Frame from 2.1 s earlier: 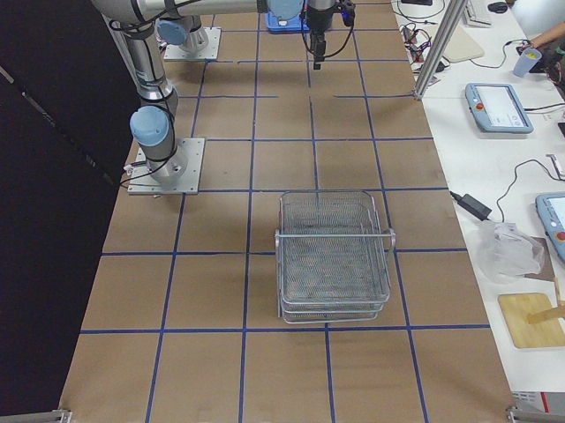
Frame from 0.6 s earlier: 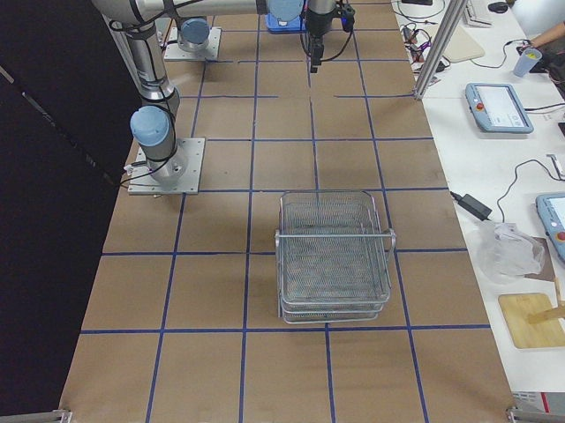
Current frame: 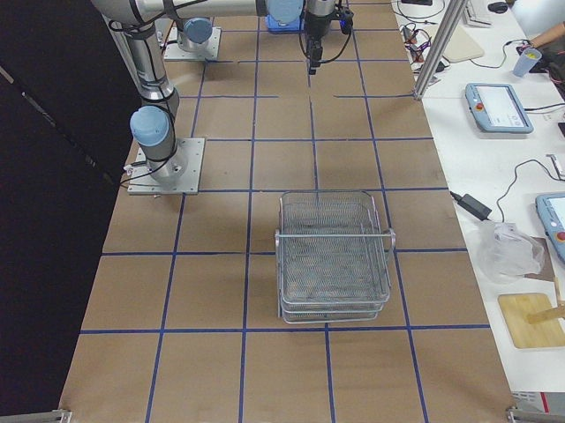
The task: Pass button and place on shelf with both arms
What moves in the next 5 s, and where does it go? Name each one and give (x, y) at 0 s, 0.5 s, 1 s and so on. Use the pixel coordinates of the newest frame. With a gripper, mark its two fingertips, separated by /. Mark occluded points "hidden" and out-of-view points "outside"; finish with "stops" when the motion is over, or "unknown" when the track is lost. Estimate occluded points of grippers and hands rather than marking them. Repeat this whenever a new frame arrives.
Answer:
red-capped blue push button: hidden hidden hidden hidden hidden hidden (302, 47) (298, 43) (292, 37) (287, 32) (285, 27)
robot's left gripper: (316, 2)/(308, 8) (311, 6)/(302, 12) (310, 9)/(303, 14) (310, 9)/(306, 11) (309, 7)/(306, 8) (305, 15)/(305, 13) (306, 33)/(307, 28) (305, 41)/(306, 35) (296, 31)/(297, 22) (294, 24)/(295, 14) (292, 19)/(293, 9)
robot's right gripper: (309, 56)/(311, 74) (309, 57)/(311, 75) (311, 57)/(313, 74) (313, 57)/(315, 75) (313, 57)/(318, 74) (311, 56)/(325, 75) (291, 44)/(314, 60) (278, 38)/(305, 46) (266, 39)/(294, 40) (260, 36)/(288, 33) (264, 30)/(292, 28)

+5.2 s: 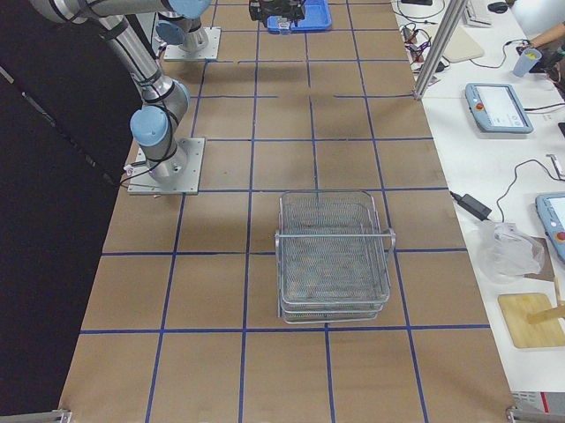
red-capped blue push button: (284, 25) (284, 25) (284, 25) (284, 24) (283, 22) (282, 21) (280, 19) (279, 17) (290, 43) (311, 90) (331, 141)
robot's left gripper: (292, 19)/(293, 9) (292, 19)/(293, 9) (292, 19)/(293, 9) (292, 19)/(294, 8) (292, 18)/(293, 7) (289, 14)/(290, 3) (288, 13)/(290, 2) (289, 14)/outside (295, 16)/outside (312, 19)/(316, 11) outside/(310, 4)
robot's right gripper: (268, 25)/(296, 25) (267, 23)/(295, 25) (266, 22)/(293, 25) (266, 21)/(294, 23) (266, 23)/(294, 24) (267, 23)/(293, 24) (274, 21)/(286, 21) (275, 21)/(287, 20) (283, 33)/(295, 33) (304, 87)/(317, 88) (329, 143)/(342, 144)

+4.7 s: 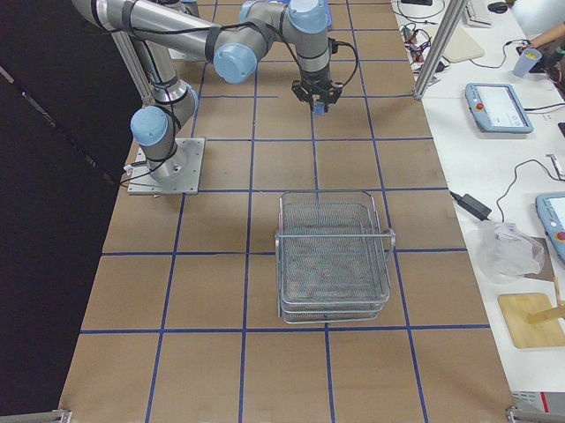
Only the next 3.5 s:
red-capped blue push button: (319, 107) (338, 160) (341, 189) (333, 204) stops
robot's left gripper: (313, 15)/(316, 14) outside outside outside stops
robot's right gripper: (313, 107)/(325, 108) (335, 162)/(349, 163) (334, 203)/(347, 205) (319, 207)/(343, 213) (300, 167)/(327, 180) (292, 107)/(312, 122) (292, 63)/(304, 80) (300, 58)/(306, 76)

